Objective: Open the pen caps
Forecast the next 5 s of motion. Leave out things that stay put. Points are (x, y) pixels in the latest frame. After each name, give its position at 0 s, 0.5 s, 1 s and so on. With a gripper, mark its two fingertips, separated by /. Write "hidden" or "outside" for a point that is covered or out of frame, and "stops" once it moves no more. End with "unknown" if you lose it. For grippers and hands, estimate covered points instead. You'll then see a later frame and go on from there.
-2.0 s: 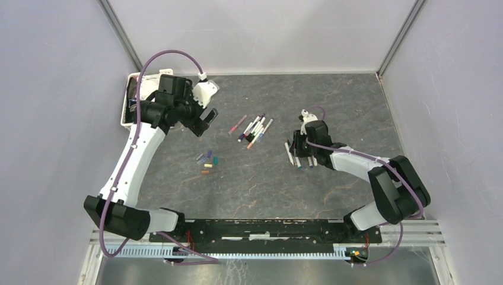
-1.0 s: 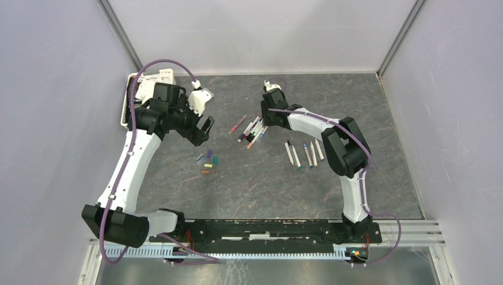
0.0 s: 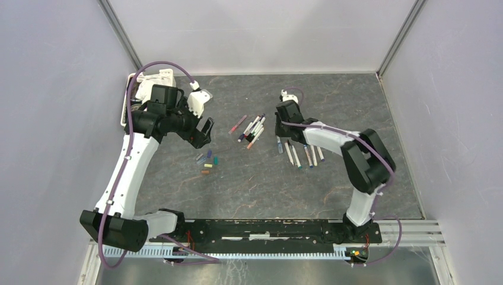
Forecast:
white pen with light blue tip: (278, 141) (249, 127) (231, 124) (223, 133) (216, 150) (217, 163) (218, 164) (219, 165) (224, 167) (235, 169) (236, 169)
light blue pen cap: (281, 149) (249, 142) (229, 140) hidden hidden hidden hidden hidden hidden (226, 168) (224, 168)
robot's left gripper: (194, 125)/(210, 140) (213, 139)/(225, 150) (224, 140)/(230, 151) (225, 144)/(225, 144) (200, 157)/(200, 157) (199, 165)/(199, 165) (201, 164)/(201, 164) (202, 165)/(202, 165) (205, 156)/(203, 172) (221, 160)/(219, 179) (222, 169)/(221, 174)
robot's right gripper: (278, 130)/(278, 130) (246, 116)/(246, 116) (228, 117)/(228, 117) (229, 117)/(230, 117) (238, 112)/(247, 109) (220, 154)/(225, 151) (213, 166)/(216, 164) (211, 169)/(213, 167) (216, 170)/(216, 170) (233, 172)/(233, 172) (230, 170)/(230, 170)

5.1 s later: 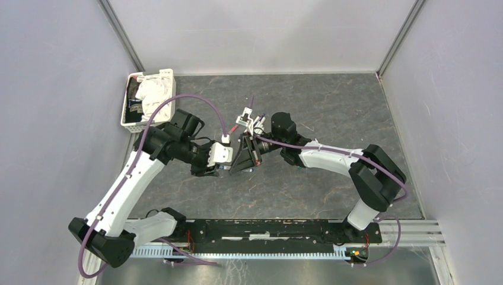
white pen with light blue tip: (236, 169) (233, 168) (233, 168) (234, 172) (234, 176) (232, 176) (234, 175) (232, 174) (228, 173) stops
robot's left gripper: (221, 165)/(219, 175) (215, 157)/(213, 173) (217, 161)/(216, 167) (216, 172)/(216, 174) (218, 176)/(217, 178) (217, 171)/(216, 182) (209, 163)/(207, 179) (218, 161)/(216, 175) (216, 171)/(215, 173) (215, 171)/(215, 173) (213, 170)/(211, 177)
robot's right gripper: (230, 171)/(230, 171) (228, 171)/(228, 171) (226, 170)/(226, 170) (223, 173)/(223, 171) (228, 180)/(228, 175) (224, 176)/(224, 176) (226, 176)/(226, 176) (225, 178)/(225, 178) (220, 176)/(219, 176) (215, 180)/(215, 178) (215, 180)/(215, 180)

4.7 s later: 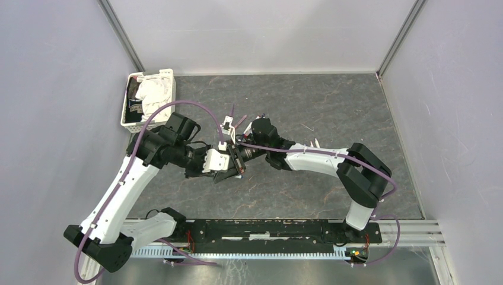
white pen with light blue tip: (226, 173) (226, 174) (227, 174) (250, 176) (243, 176) (236, 175) (234, 174) (261, 192) (251, 181) (241, 177) (240, 176)
light blue pen cap: hidden hidden hidden (238, 172) hidden hidden hidden (251, 194) (239, 179) hidden hidden
robot's left gripper: (215, 170)/(214, 175) (212, 172)/(211, 174) (210, 172)/(210, 174) (183, 161)/(183, 161) (222, 166)/(216, 183) (223, 172)/(221, 177) (221, 173)/(220, 175) (190, 160)/(190, 160) (216, 168)/(212, 183) (223, 175)/(223, 176) (223, 178)/(223, 180)
robot's right gripper: (215, 180)/(215, 179) (214, 180)/(214, 180) (216, 181)/(216, 180) (270, 202)/(270, 202) (237, 182)/(237, 181) (225, 180)/(225, 179) (225, 181)/(226, 180) (261, 199)/(261, 199) (241, 185)/(242, 185) (230, 183)/(231, 182) (233, 183)/(233, 183)

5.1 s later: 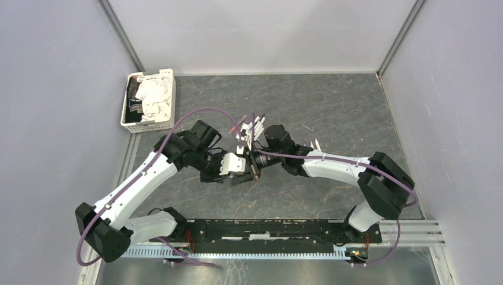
white pen with light blue tip: (240, 176) (237, 176) (234, 175) (257, 188) (273, 190) (281, 172) (302, 157) (304, 157) (299, 159) stops
robot's left gripper: (224, 175)/(224, 182) (223, 177)/(223, 179) (222, 176)/(221, 178) (219, 172)/(218, 174) (199, 161)/(198, 163) (213, 159)/(213, 161) (215, 154)/(216, 157) (212, 150)/(214, 156) (194, 106)/(209, 124) (181, 107)/(199, 122) (171, 111)/(192, 122)
robot's right gripper: (231, 183)/(232, 183) (228, 182)/(228, 181) (222, 182)/(222, 181) (224, 179)/(224, 179) (265, 205)/(265, 204) (271, 170)/(272, 170) (297, 150)/(298, 150) (300, 149)/(301, 149) (296, 149)/(299, 148) (292, 136)/(297, 135) (254, 124)/(262, 122)

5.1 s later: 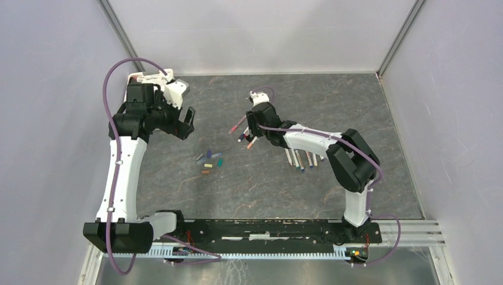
white pen with orange cap: (255, 139) (258, 140) (261, 142) (262, 142) (263, 142) (269, 142) (264, 137) (237, 125) (221, 119) (221, 118) (219, 125)
robot's left gripper: (172, 117)/(193, 128) (173, 123)/(193, 134) (174, 124)/(194, 136) (174, 124)/(194, 136) (174, 125)/(194, 136) (177, 126)/(196, 137) (186, 129)/(202, 142) (205, 124)/(215, 137) (215, 128)/(221, 141) (221, 135)/(222, 138) (215, 139)/(216, 140)
robot's right gripper: (251, 127)/(260, 125) (255, 135)/(263, 132) (258, 139)/(265, 137) (258, 135)/(264, 134) (261, 141)/(267, 139) (267, 141)/(269, 140) (268, 131)/(268, 131) (230, 122)/(231, 122) (220, 119)/(221, 119) (220, 119)/(220, 118) (223, 121)/(231, 119)

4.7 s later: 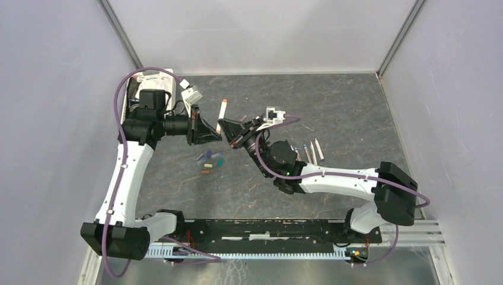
white pen with orange cap: (221, 118) (217, 142) hidden hidden hidden (234, 178) (233, 177) (231, 176) (230, 175) stops
robot's left gripper: (221, 136)/(222, 137) (206, 154)/(207, 155) (202, 162)/(202, 163) (203, 163)/(203, 164) (204, 160)/(202, 168) (214, 163)/(212, 178) (222, 171)/(221, 185) (224, 166)/(226, 179) (224, 181)/(224, 182) (215, 170)/(215, 172) (209, 170)/(208, 171)
robot's right gripper: (220, 119)/(221, 119) (232, 111)/(244, 107) (217, 155)/(223, 150) (211, 174)/(215, 170) (209, 174)/(212, 171) (226, 181)/(227, 177) (228, 166)/(229, 163) (227, 165)/(228, 163) (228, 168)/(229, 166) (229, 169)/(230, 165) (221, 173)/(222, 170)

